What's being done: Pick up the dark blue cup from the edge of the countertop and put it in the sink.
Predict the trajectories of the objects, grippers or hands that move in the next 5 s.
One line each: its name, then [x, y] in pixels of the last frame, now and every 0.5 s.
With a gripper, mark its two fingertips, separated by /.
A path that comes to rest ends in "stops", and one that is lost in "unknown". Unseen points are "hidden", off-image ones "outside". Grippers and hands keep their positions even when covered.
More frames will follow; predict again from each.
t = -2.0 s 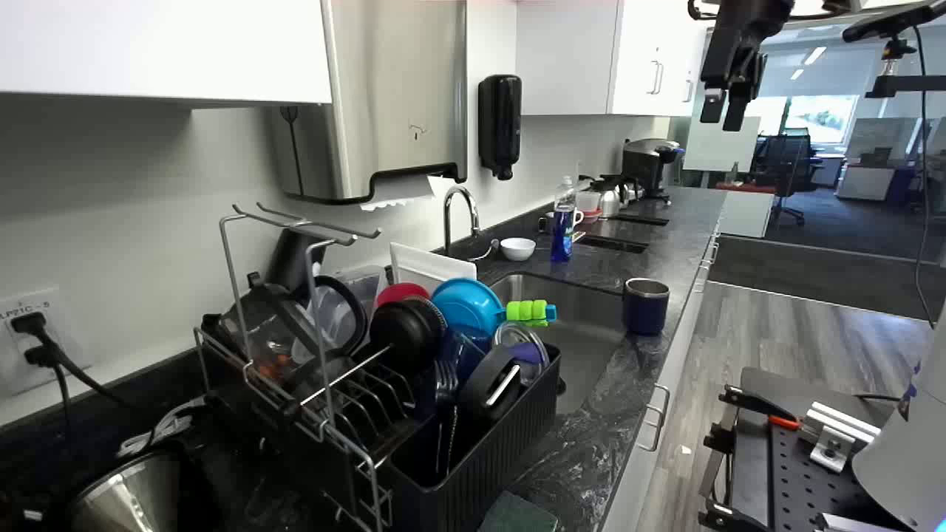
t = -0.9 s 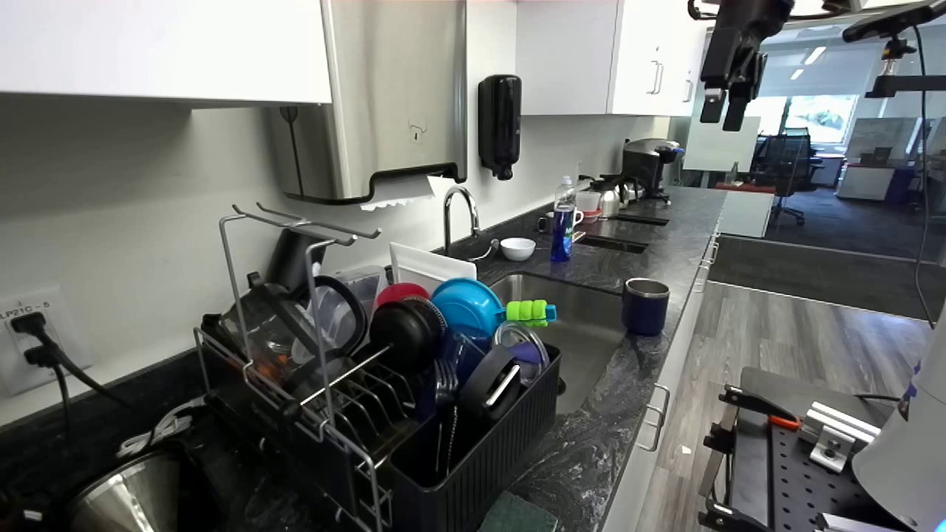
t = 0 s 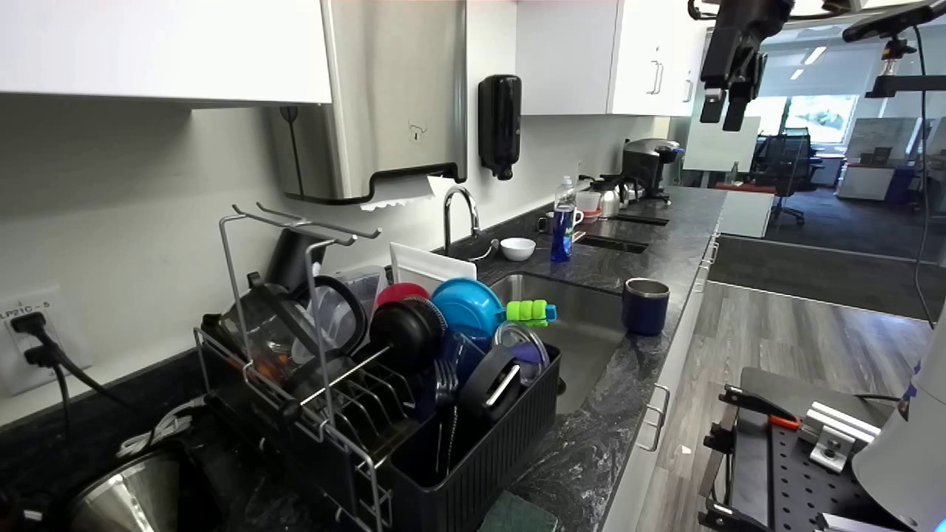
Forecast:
gripper: [728, 130]/[709, 123] [728, 130]/[709, 123] [710, 150]/[691, 145] [683, 184]/[668, 185] [672, 209]/[667, 212] [658, 213]/[660, 220] [644, 220]/[646, 231] [644, 218]/[646, 229] [644, 218]/[646, 229] [644, 218]/[646, 229] [642, 225]/[644, 237]

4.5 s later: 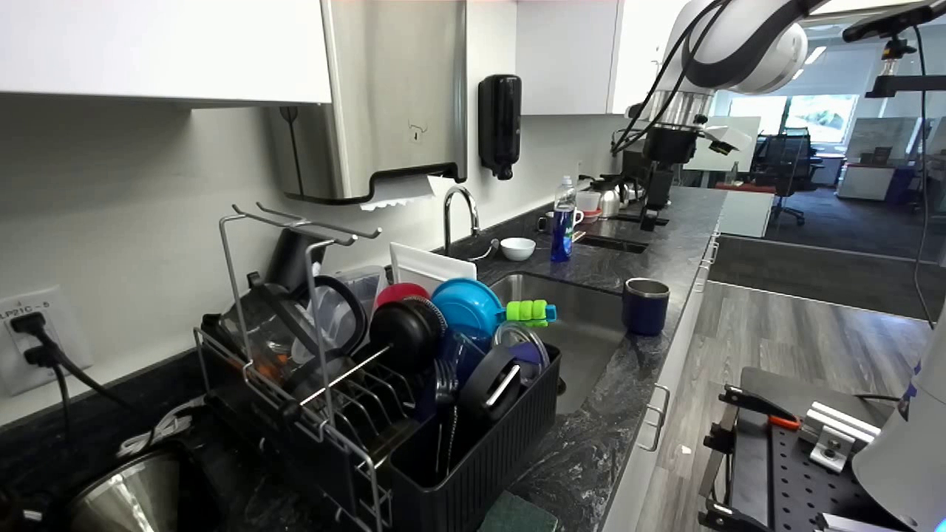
gripper: [644, 218]/[646, 229] [642, 224]/[645, 236] [648, 247]/[649, 260] [658, 257]/[656, 271] [654, 269]/[651, 283] [637, 271]/[634, 285] [637, 279]/[633, 293] [640, 282]/[636, 296] [641, 290]/[638, 304] [641, 296]/[638, 309] [640, 304]/[638, 312]

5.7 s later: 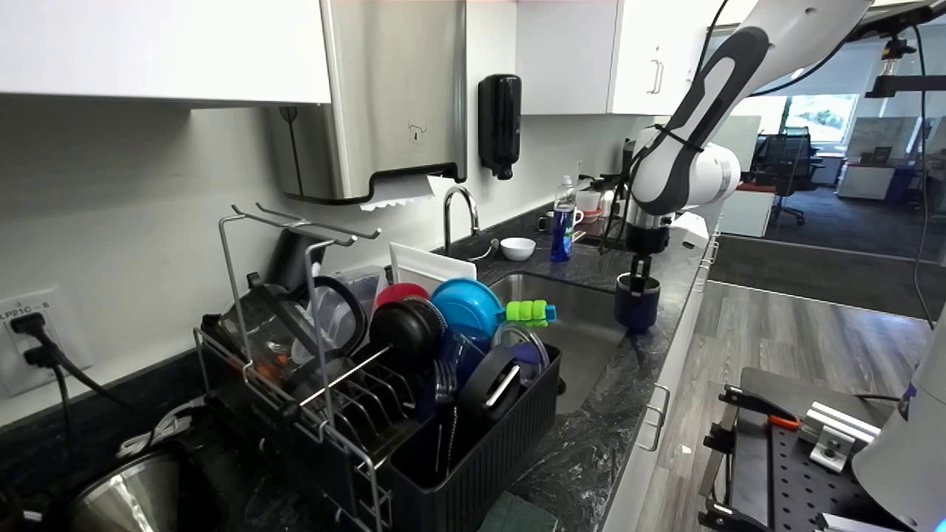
dark blue cup: [637, 301] [603, 281] [573, 281] [563, 294] [562, 300] [558, 307] [557, 313] [558, 318] [558, 322] stops
gripper: [634, 302]/[634, 304] [600, 280]/[599, 282] [565, 281]/[565, 283] [558, 298]/[557, 299] [557, 298]/[556, 299] [553, 308]/[552, 309] [553, 315]/[552, 316] [553, 316]/[552, 317] [555, 321]/[554, 322] stops

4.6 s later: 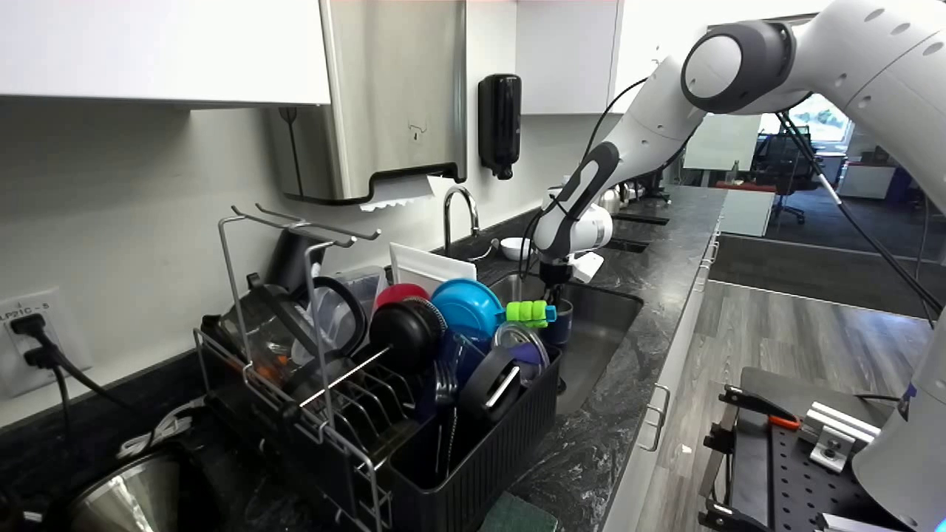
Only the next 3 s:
gripper: [550, 322]/[549, 323] [550, 326]/[549, 327] [551, 328]/[549, 330] [550, 312]/[545, 322] [557, 277]/[549, 292] [576, 245]/[569, 260] [601, 215]/[594, 229]

